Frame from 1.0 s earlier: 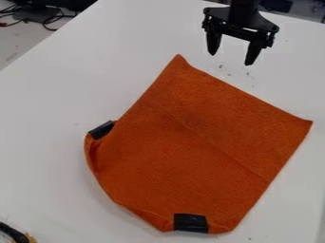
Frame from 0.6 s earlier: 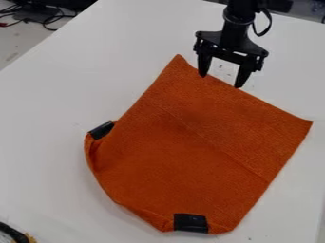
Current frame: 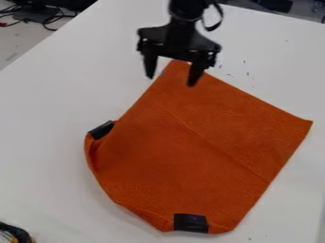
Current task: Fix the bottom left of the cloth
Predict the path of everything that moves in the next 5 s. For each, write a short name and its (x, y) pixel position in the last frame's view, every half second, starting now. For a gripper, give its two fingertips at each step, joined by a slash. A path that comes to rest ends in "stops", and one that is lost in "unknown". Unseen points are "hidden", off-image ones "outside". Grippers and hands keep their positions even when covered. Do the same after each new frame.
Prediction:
orange cloth: (193, 148) (193, 148) (193, 148) (193, 148) (193, 148) (193, 148) (192, 148) (192, 147) (191, 146) (183, 149) (170, 154)
black robot gripper: (150, 78)/(190, 86) (98, 94)/(139, 99) (73, 113)/(112, 115) (67, 123)/(104, 124) (77, 125)/(111, 127) (69, 131)/(107, 131) (73, 130)/(103, 130) (79, 127)/(98, 127) (85, 124)/(94, 124) (76, 133)/(81, 132) (57, 150)/(62, 149)

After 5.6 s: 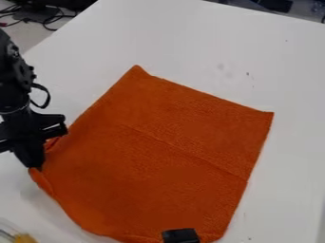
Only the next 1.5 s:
black robot gripper: (33, 170)/(39, 168) (20, 156)/(40, 152) (32, 133)/(61, 132) (50, 108)/(88, 112)

